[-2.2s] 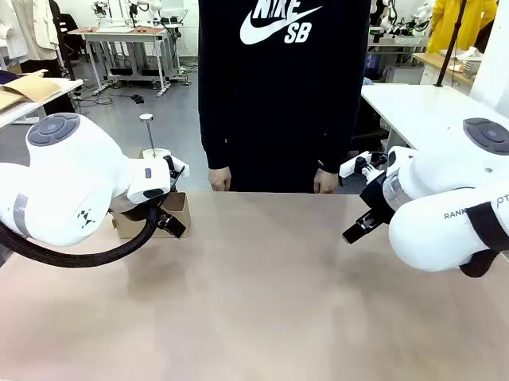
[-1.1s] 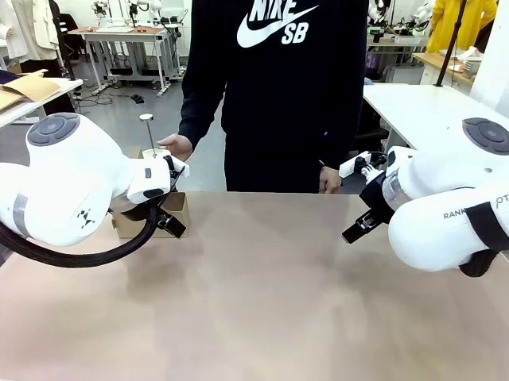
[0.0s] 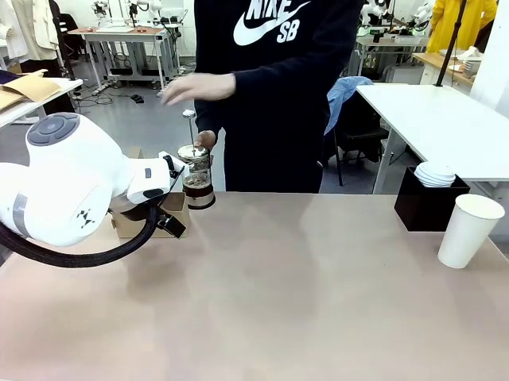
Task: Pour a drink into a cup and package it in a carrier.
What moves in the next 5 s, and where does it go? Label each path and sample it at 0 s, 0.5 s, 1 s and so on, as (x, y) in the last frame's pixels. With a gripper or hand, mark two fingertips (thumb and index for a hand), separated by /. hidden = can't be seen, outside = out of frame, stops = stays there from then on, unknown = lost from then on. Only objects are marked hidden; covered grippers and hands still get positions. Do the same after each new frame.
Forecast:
glass French press: (197, 175) (197, 175) (197, 175) (197, 175) (197, 175) (197, 175) (197, 175) (197, 175) (197, 175) (197, 175) (193, 155)
white paper cup: (468, 230) (468, 230) (468, 230) (468, 230) (468, 230) (468, 230) (467, 230) (465, 229) (464, 229) (464, 228) (420, 210)
hand on the left: (196, 144)/(204, 155) (196, 145)/(204, 155) (196, 145)/(204, 155) (196, 145)/(204, 155) (196, 145)/(204, 155) (196, 145)/(204, 155) (196, 145)/(204, 155) (196, 145)/(204, 155) (196, 145)/(204, 155) (196, 145)/(204, 155) (190, 124)/(196, 135)
hand on the right: (169, 93)/(161, 101) (171, 106)/(156, 130) (172, 110)/(160, 137) (173, 114)/(162, 143) (172, 116)/(163, 147) (171, 117)/(164, 149) (171, 117)/(165, 150) (172, 122)/(166, 153) (172, 128)/(167, 155) (170, 131)/(166, 154) (177, 110)/(169, 127)
robot's right gripper: (507, 111)/(503, 124) outside outside outside (499, 212)/(504, 232) (470, 217)/(473, 236) (460, 217)/(462, 235) (442, 220)/(444, 238) (436, 221)/(438, 235) (436, 220)/(438, 233) (415, 188)/(410, 198)

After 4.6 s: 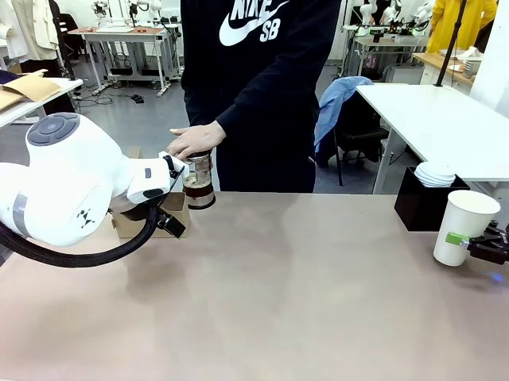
glass French press: (197, 175) (192, 150) (186, 126) (204, 118) (241, 114) (281, 123) (298, 134) (311, 143) stops
white paper cup: (464, 227) (409, 206) (355, 184) (337, 185) stops
hand on the left: (196, 145)/(204, 155) (188, 119)/(194, 130) (181, 93)/(185, 104) (197, 85)/(194, 97) (231, 83)/(228, 95) (266, 93)/(266, 106) (296, 105)/(290, 115) (321, 115)/(311, 122) (325, 116)/(317, 122) (330, 117)/(323, 122) (331, 118)/(324, 123)
hand on the right: (170, 131)/(166, 154) (179, 105)/(170, 121) (188, 78)/(174, 88) (208, 67)/(196, 77) (242, 65)/(240, 73) (275, 70)/(285, 81) (298, 86)/(315, 101) (316, 99)/(339, 118) (319, 100)/(341, 123) (322, 101)/(344, 128) (323, 101)/(345, 129)
robot's right gripper: (436, 216)/(437, 230) (401, 181)/(395, 190) (332, 172)/(324, 179) (321, 179)/(311, 188) stops

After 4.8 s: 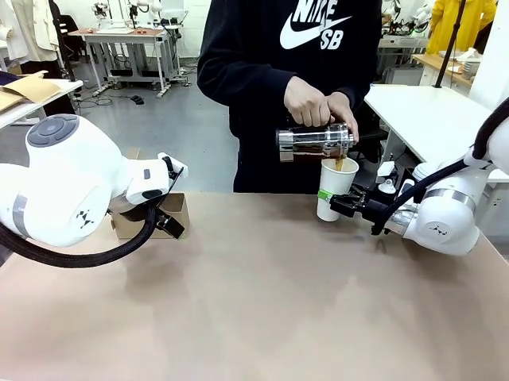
glass French press: (315, 142) (314, 143) (314, 145) (294, 143) (235, 144) (194, 153) (177, 165) (160, 176) stops
hand on the left: (332, 118)/(326, 122) (328, 118)/(321, 124) (324, 118)/(315, 126) (289, 113)/(285, 127) (228, 109)/(226, 123) (192, 117)/(191, 129) (175, 131)/(178, 144) (157, 145)/(165, 158) (200, 187)/(195, 191) (204, 188)/(198, 193) (222, 185)/(218, 192)
hand on the right: (324, 102)/(346, 131) (322, 100)/(344, 127) (320, 98)/(342, 123) (291, 90)/(305, 113) (237, 92)/(231, 110) (202, 104)/(186, 118) (182, 118)/(167, 130) (161, 131)/(149, 141) (290, 163)/(291, 170) (309, 176)/(313, 184) (340, 169)/(350, 178)

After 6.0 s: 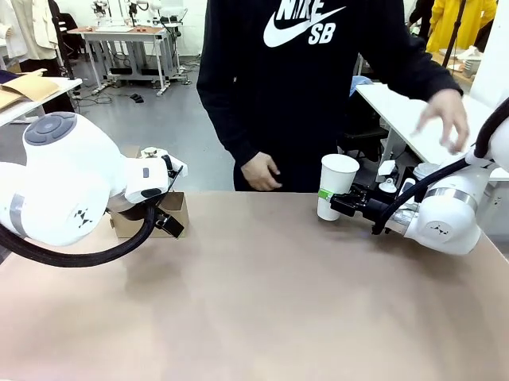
glass French press: (160, 176) (160, 176) (160, 176) (160, 176) (160, 176) (160, 176) (160, 176) (160, 176) (160, 175) (161, 171) (175, 151)
white paper cup: (337, 187) (337, 187) (337, 187) (337, 188) (336, 189) (336, 189) (336, 188) (336, 188) (336, 187) (336, 187) (336, 171)
white plastic lid: (435, 171) (396, 168) (357, 165) (341, 166) (340, 167) (340, 167) (341, 166) (341, 165) (341, 164) (341, 164) (340, 144)
hand on the left: (279, 172)/(281, 186) (297, 173)/(297, 199) (316, 174)/(313, 213) (323, 175)/(320, 220) (298, 173)/(296, 204) (239, 178)/(236, 190) (191, 175)/(190, 183) (167, 156)/(173, 168) (156, 144)/(165, 157) (161, 141)/(171, 153) (175, 117)/(183, 130)
hand on the right: (418, 130)/(444, 144) (380, 141)/(397, 157) (342, 151)/(350, 171) (325, 159)/(330, 179) (342, 153)/(345, 170) (339, 162)/(342, 172) (316, 182)/(321, 187) (311, 186)/(316, 189) (309, 188)/(314, 191) (318, 185)/(323, 190) (315, 184)/(320, 189)
robot's right gripper: (321, 181)/(311, 190) (321, 181)/(311, 190) (322, 180)/(312, 189) (322, 181)/(312, 189) (321, 181)/(311, 190) (321, 181)/(311, 190) (321, 181)/(311, 190) (321, 181)/(311, 190) (321, 181)/(311, 190) (321, 181)/(311, 190) (318, 168)/(309, 176)

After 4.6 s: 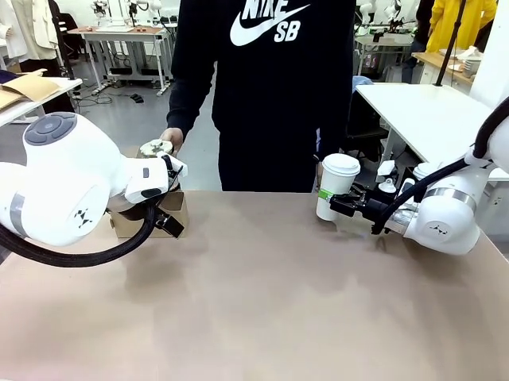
glass French press: (161, 170) (181, 148) (207, 136) (270, 122) (337, 106) (388, 96) (421, 87) (428, 79) (428, 76) hidden hidden
white paper cup: (336, 187) (336, 161) (340, 111) (352, 90) stops
white plastic lid: (341, 164) (341, 132) (344, 71) (359, 44) stops
hand on the left: (162, 140)/(172, 152) (179, 114)/(186, 129) (202, 100)/(203, 123) (258, 96)/(257, 114) (321, 78)/(321, 96) (378, 70)/(377, 85) (414, 64)/(412, 77) (416, 56)/(416, 69) (422, 53)/(422, 64) (434, 54)/(433, 64) outside
hand on the right: (320, 184)/(324, 190) (314, 182)/(319, 187) (311, 172)/(313, 175) (315, 157)/(312, 162) (317, 144)/(317, 150) outside outside outside outside outside outside
robot's left gripper: (181, 237)/(154, 220) (181, 237)/(154, 220) (181, 237)/(154, 219) (181, 237)/(154, 219) (181, 237)/(154, 219) (181, 237)/(154, 219) (180, 236)/(154, 219) (170, 200)/(139, 184) (142, 145)/(100, 136) (136, 152)/(97, 149) (152, 158)/(115, 158)
robot's right gripper: (321, 181)/(311, 190) (317, 159)/(307, 167) (315, 110)/(304, 118) (327, 83)/(319, 90) (325, 87)/(316, 95) stops

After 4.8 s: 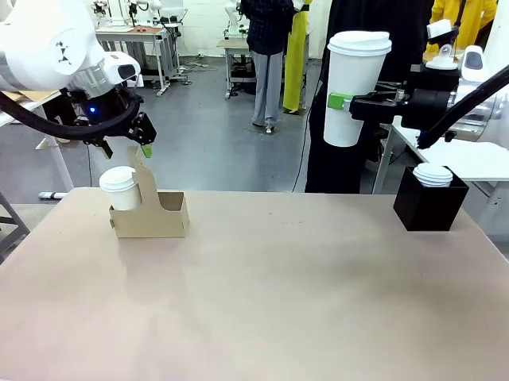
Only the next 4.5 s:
brown cardboard cup carrier: (149, 206) (149, 206) (149, 206) (147, 208) (164, 204) (194, 198) (238, 204) (272, 226) (273, 243) (270, 260)
white lidded paper cup: (123, 198) (123, 198) (123, 198) (123, 197) (139, 192) (168, 185) (211, 192) (247, 214) (247, 229) (243, 246)
hand on the right: outside outside outside (364, 131)/(367, 137) (366, 134)/(370, 140) (368, 140)/(374, 144) (372, 142)/(378, 145) (375, 141)/(382, 144) (371, 141)/(379, 144) (364, 138)/(371, 141)
robot's left gripper: (148, 157)/(111, 156) (149, 157)/(127, 158) (147, 161)/(131, 161) (140, 165)/(139, 165) (140, 164)/(139, 164) (156, 140)/(155, 140) (235, 147)/(234, 147) (275, 172)/(274, 172) (277, 190)/(276, 190) (272, 208)/(271, 208)

